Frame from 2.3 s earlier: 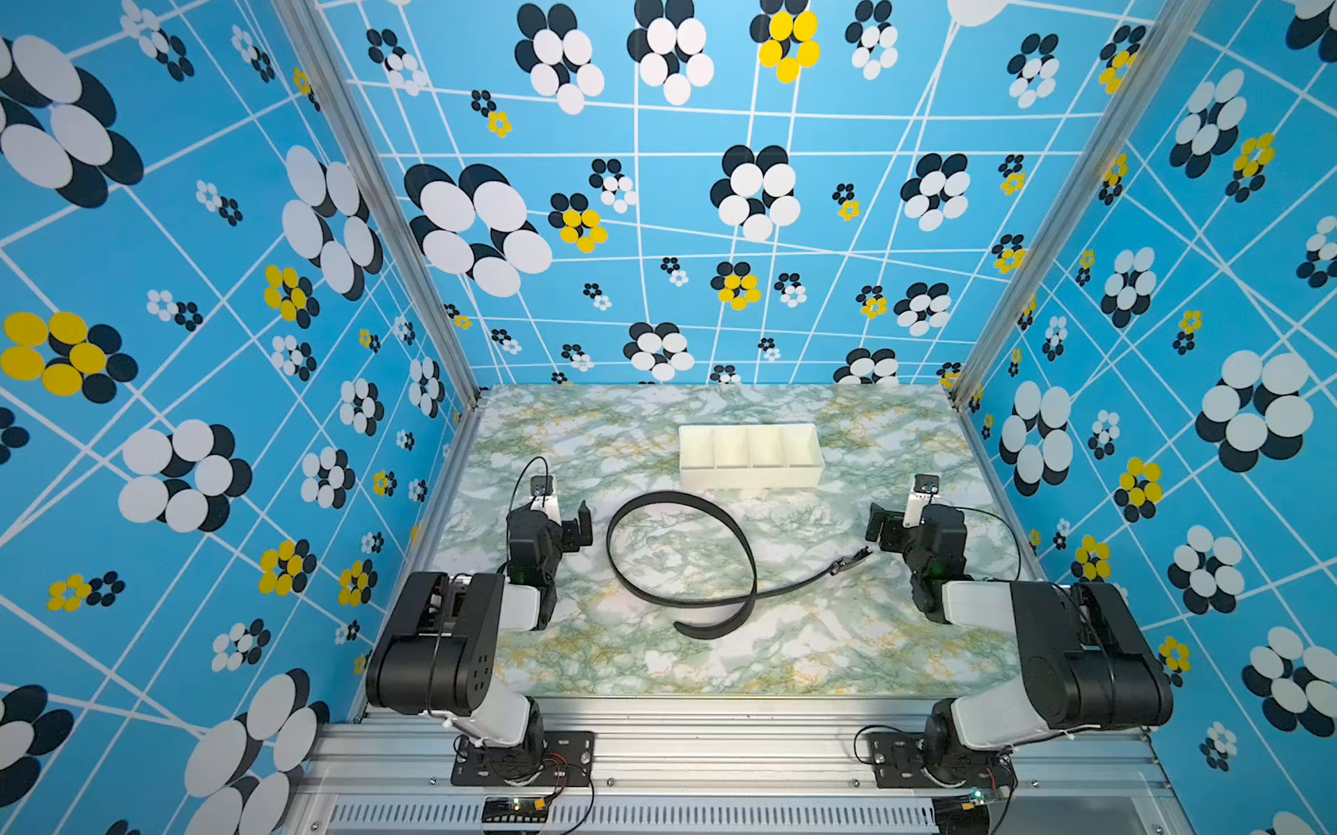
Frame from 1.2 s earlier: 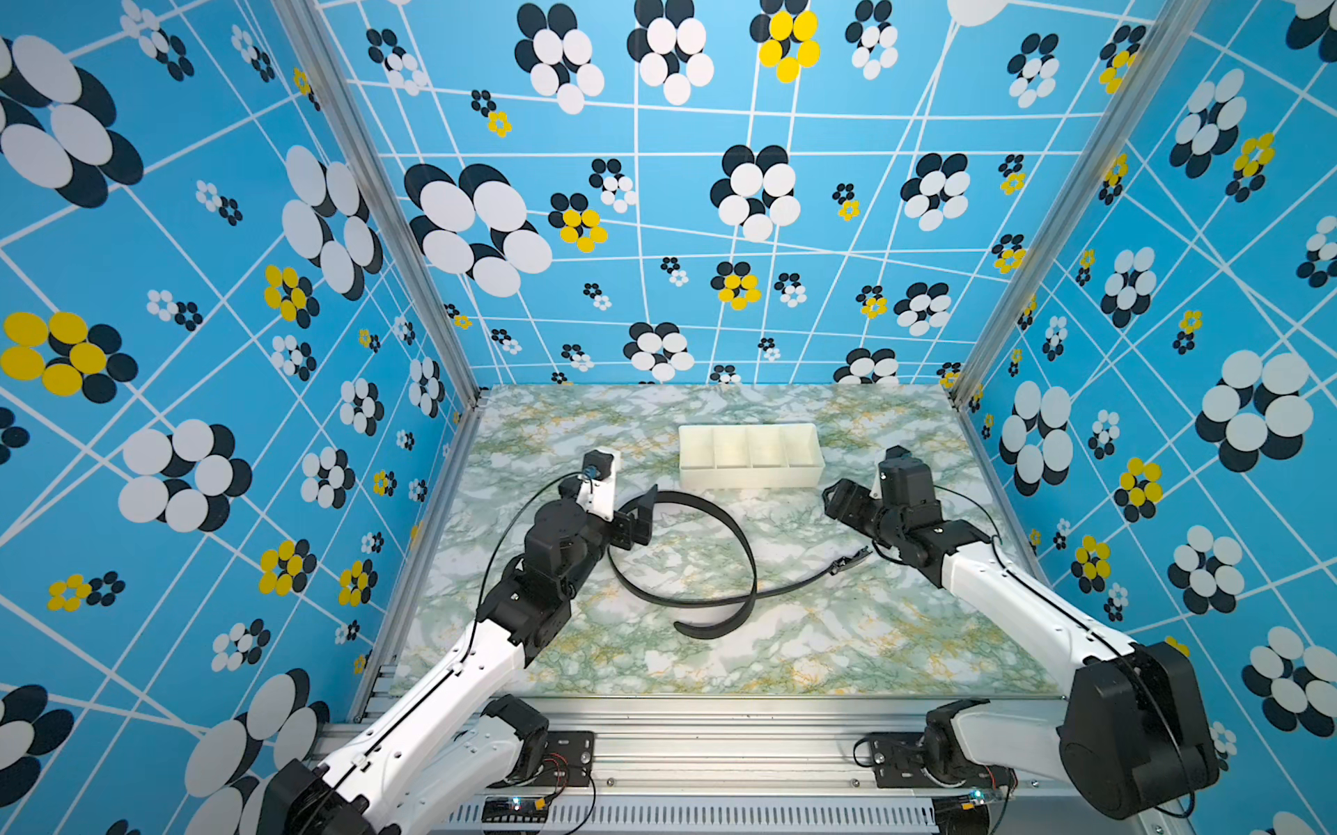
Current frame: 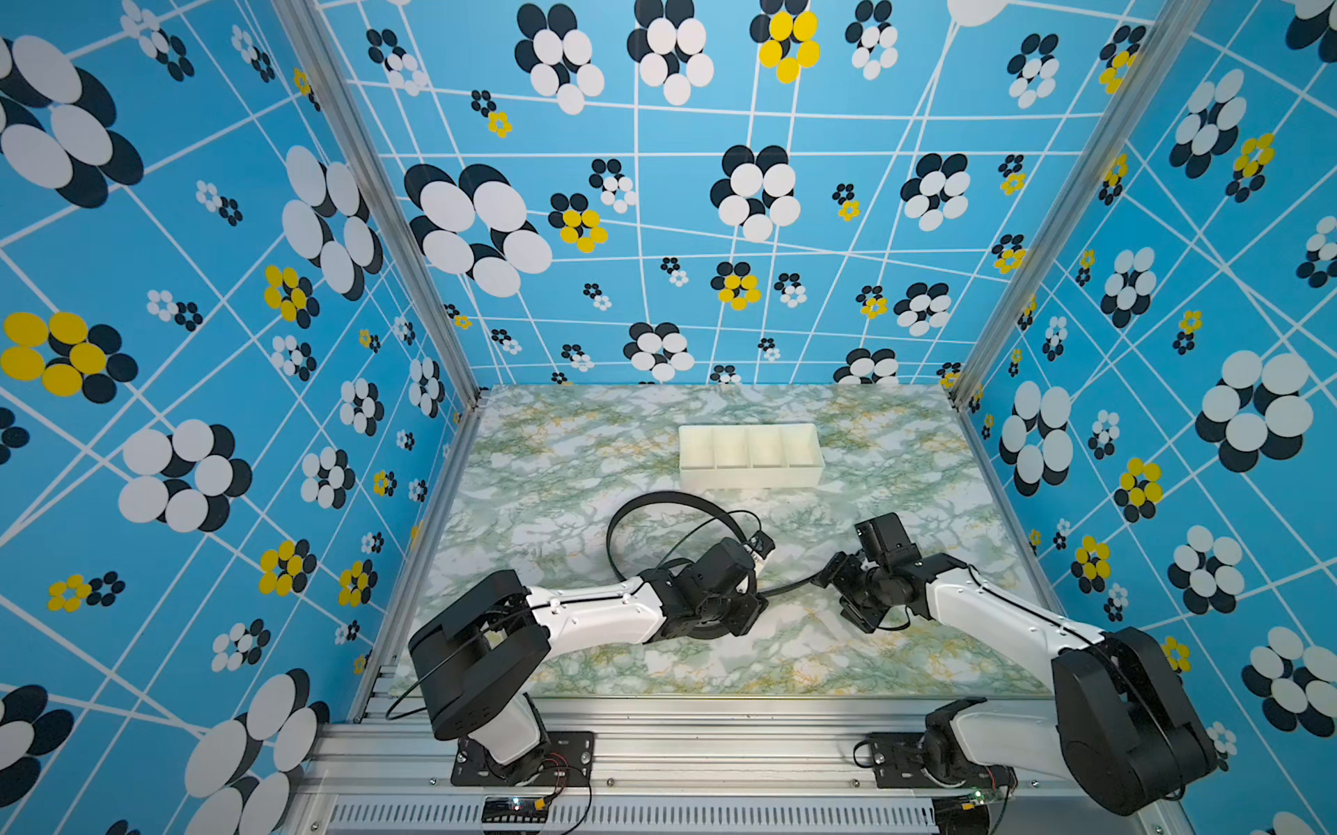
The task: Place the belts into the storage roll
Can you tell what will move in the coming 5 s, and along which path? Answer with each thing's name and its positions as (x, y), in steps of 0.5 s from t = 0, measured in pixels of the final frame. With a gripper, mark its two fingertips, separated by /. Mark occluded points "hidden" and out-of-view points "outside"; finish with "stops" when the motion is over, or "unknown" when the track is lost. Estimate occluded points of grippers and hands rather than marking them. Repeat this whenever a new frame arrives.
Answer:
black leather belt: (702, 564) (702, 564) (709, 555) (716, 545) (715, 557) (719, 576) (726, 587) (728, 595) stops
robot's left gripper: (743, 584)/(766, 605) (751, 593)/(760, 601) (760, 585)/(762, 587) (742, 564)/(744, 566) (738, 604)/(740, 606) (744, 630)/(746, 633) (748, 638)/(750, 642) (746, 653)/(748, 660) (753, 617)/(766, 648) (748, 518)/(768, 543) (732, 517)/(748, 539)
robot's right gripper: (814, 582)/(842, 612) (823, 575)/(853, 601) (825, 576)/(856, 603) (825, 580)/(857, 607) (819, 573)/(848, 602) (808, 569)/(826, 584) (802, 540)/(810, 544) (746, 518)/(761, 521) (785, 510)/(811, 526) (785, 574)/(819, 587) (793, 575)/(828, 583)

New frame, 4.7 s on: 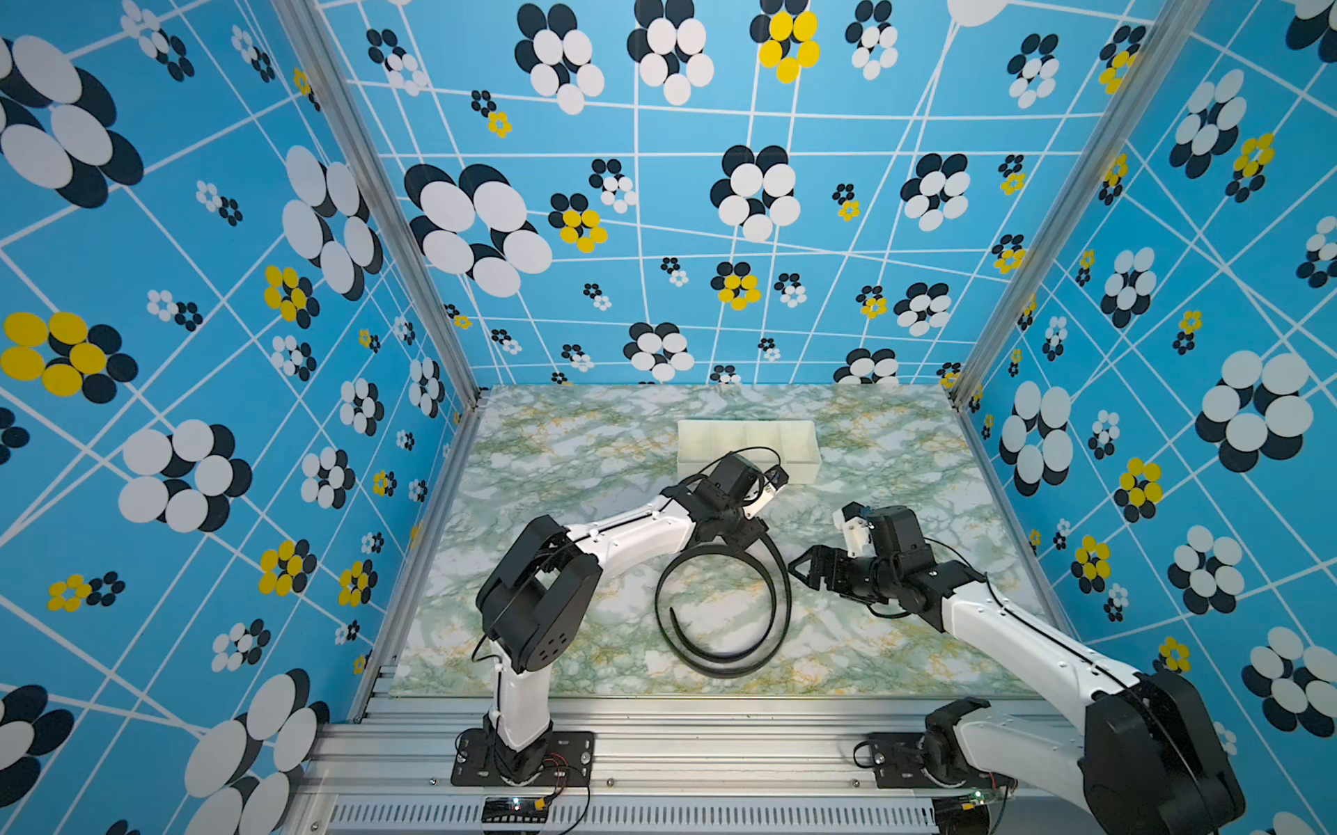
black leather belt: (727, 601) (727, 601) (727, 601) (725, 597) (733, 587) (747, 573) (752, 559) (752, 546) (761, 543) (767, 547) (771, 547)
robot's left gripper: (741, 506)/(760, 530) (732, 521)/(744, 539) (732, 518)/(738, 526) (735, 516)/(740, 523) (699, 523)/(705, 528) (668, 530)/(675, 534) (622, 545)/(630, 547) (611, 553)/(619, 553) (658, 586)/(666, 589) (726, 614)/(748, 625) (721, 542)/(753, 557)
robot's right gripper: (790, 568)/(824, 579) (788, 588)/(827, 591) (769, 600)/(810, 597) (759, 589)/(800, 585) (783, 577)/(805, 577) (807, 568)/(818, 570) (810, 559)/(829, 563) stops

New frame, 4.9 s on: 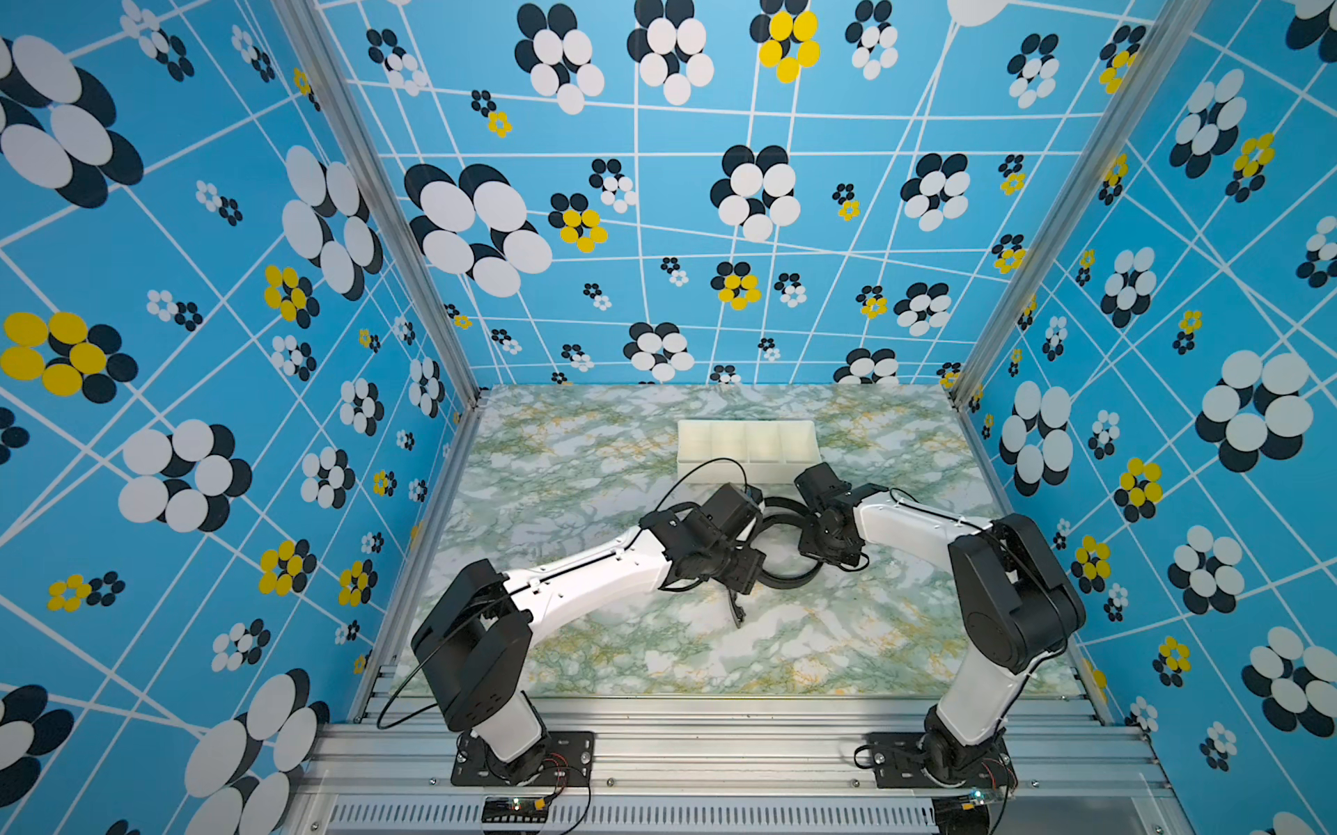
black leather belt: (771, 547) (771, 547) (762, 545) (753, 545) (746, 543) stops
robot's left gripper: (727, 555)/(758, 571) (724, 521)/(753, 538) (722, 522)/(749, 542) (714, 521)/(740, 542) (703, 518)/(728, 541) (695, 514)/(724, 538) (691, 515)/(721, 536) (692, 523)/(716, 537) stops
robot's right gripper: (819, 554)/(822, 555) (818, 554)/(822, 554) (805, 545)/(808, 546) (793, 540)/(796, 541) (787, 539)/(790, 540) (784, 538)/(787, 539) (778, 536)/(781, 537) (769, 534)/(772, 535) (752, 534)/(770, 540) (762, 537)/(789, 540) (733, 611)/(758, 593)

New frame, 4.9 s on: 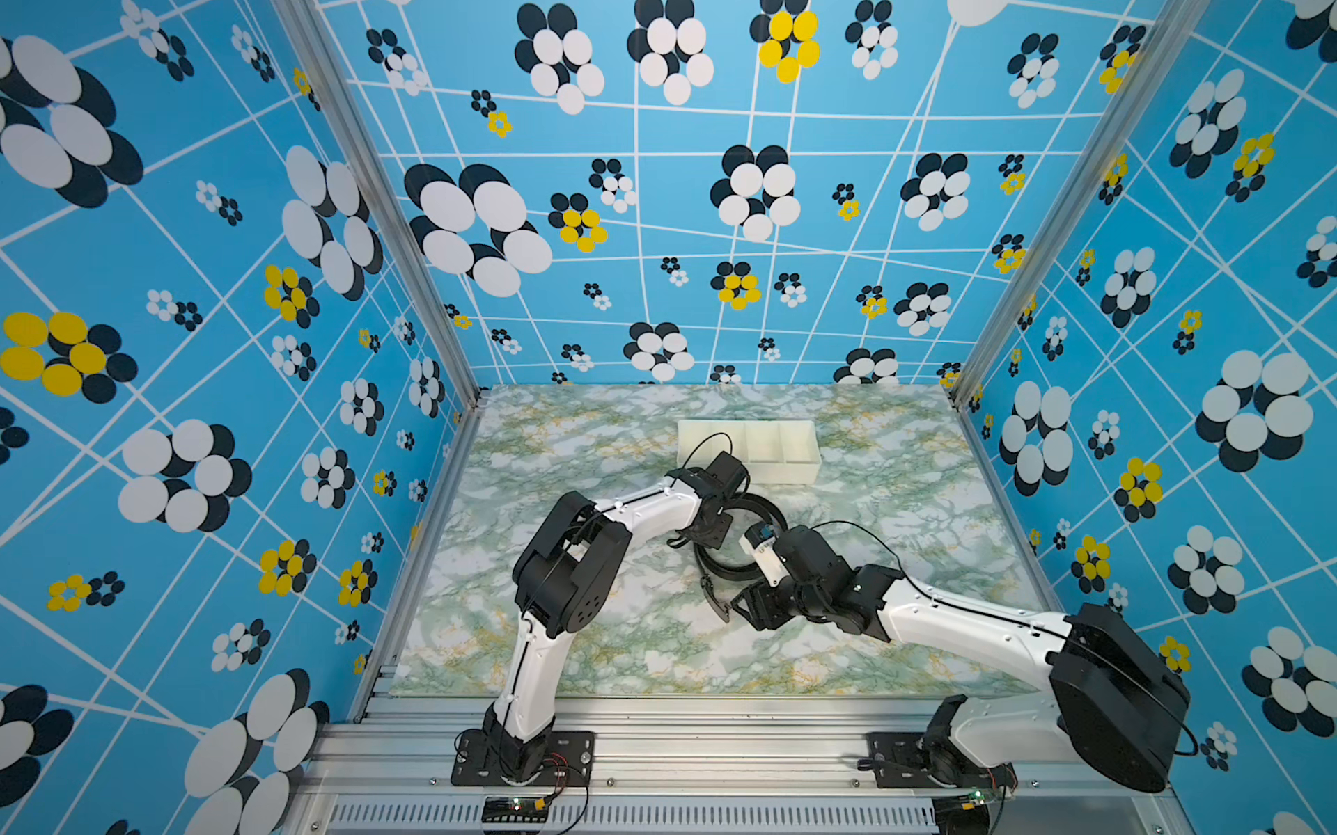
robot's left gripper: (696, 529)/(708, 535) (697, 531)/(710, 536) (699, 531)/(712, 536) (700, 529)/(714, 534) (700, 528)/(715, 532) (701, 527)/(716, 532) (701, 525)/(716, 530) (700, 522)/(714, 527) (700, 523)/(710, 527) (705, 535)/(712, 538) (696, 556)/(703, 560)
robot's right gripper: (733, 605)/(758, 590) (724, 614)/(750, 590) (713, 602)/(731, 584) (716, 599)/(717, 597) (745, 606)/(749, 603) (787, 637)/(793, 635) (818, 639)/(825, 639) (847, 643)/(854, 645) (855, 620)/(863, 622) (854, 590)/(861, 591) (811, 557)/(849, 560)

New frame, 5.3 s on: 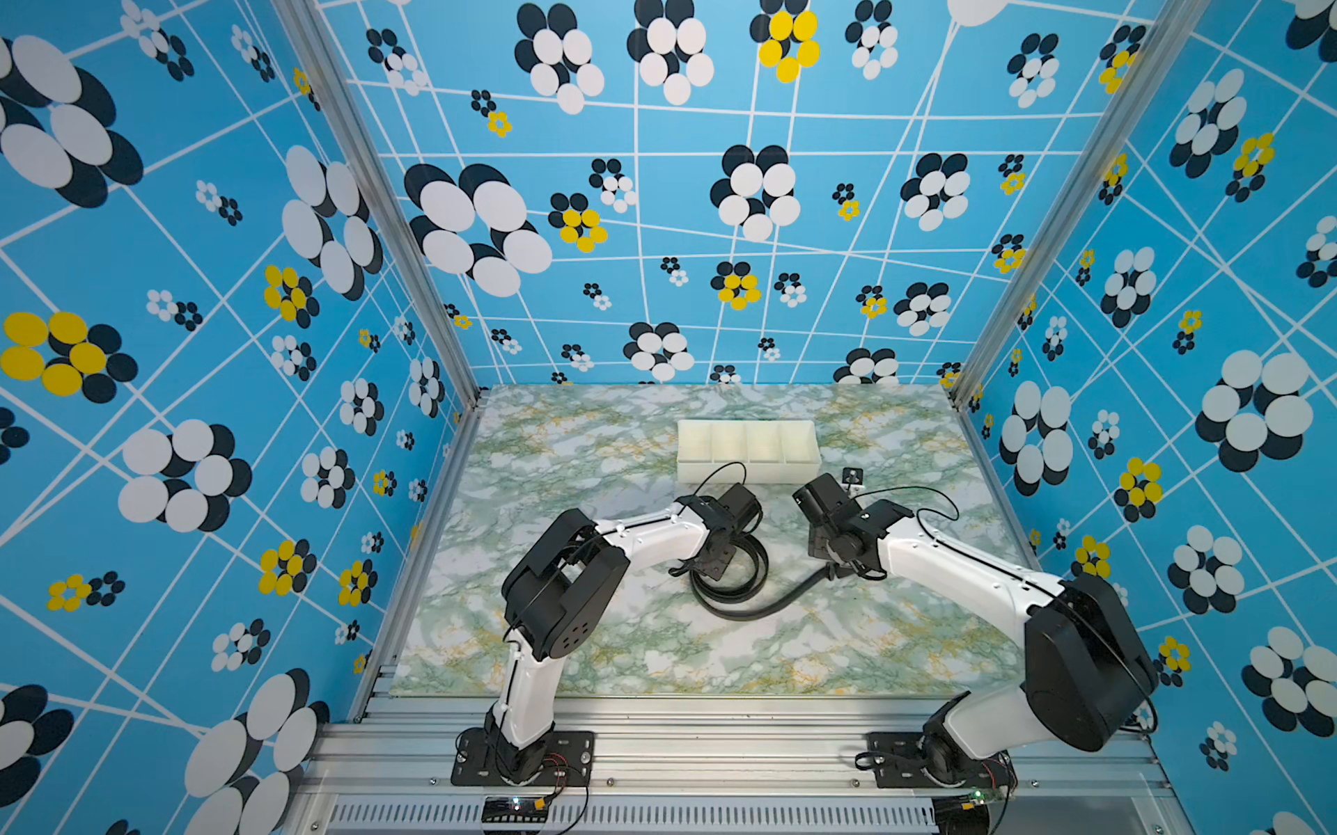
robot's right gripper: (826, 536)/(871, 541) (840, 569)/(877, 581) (810, 602)/(837, 627) (811, 602)/(823, 613) (829, 595)/(830, 596) (847, 598)/(848, 600) (864, 617)/(865, 618) (870, 626)/(872, 627) (861, 591)/(862, 592) (776, 531)/(785, 535) (770, 537)/(801, 550)

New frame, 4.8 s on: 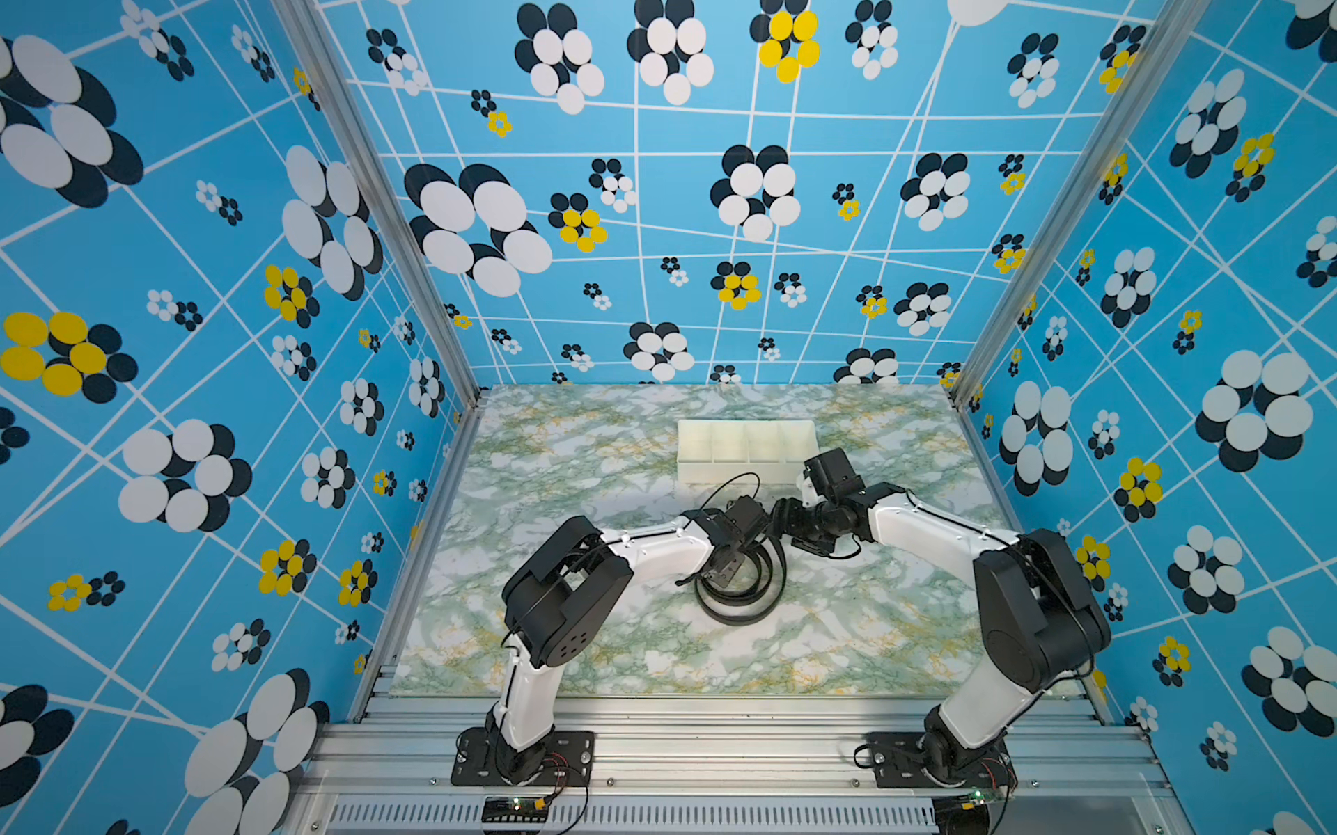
robot's left gripper: (704, 559)/(710, 564) (708, 558)/(713, 563) (718, 565)/(724, 569) (727, 570)/(733, 574) (710, 569)/(731, 582) (685, 525)/(710, 542) (706, 524)/(724, 549) (724, 527)/(736, 559) (735, 505)/(744, 537) (737, 520)/(741, 537) (736, 529)/(740, 537)
robot's right gripper: (762, 529)/(791, 542) (767, 567)/(799, 584) (752, 567)/(784, 581) (775, 574)/(782, 575) (783, 566)/(789, 566) (784, 568)/(791, 566) (781, 572)/(787, 568) (783, 570)/(789, 567) (782, 571)/(789, 568) (783, 571)/(790, 568) (788, 558)/(796, 555)

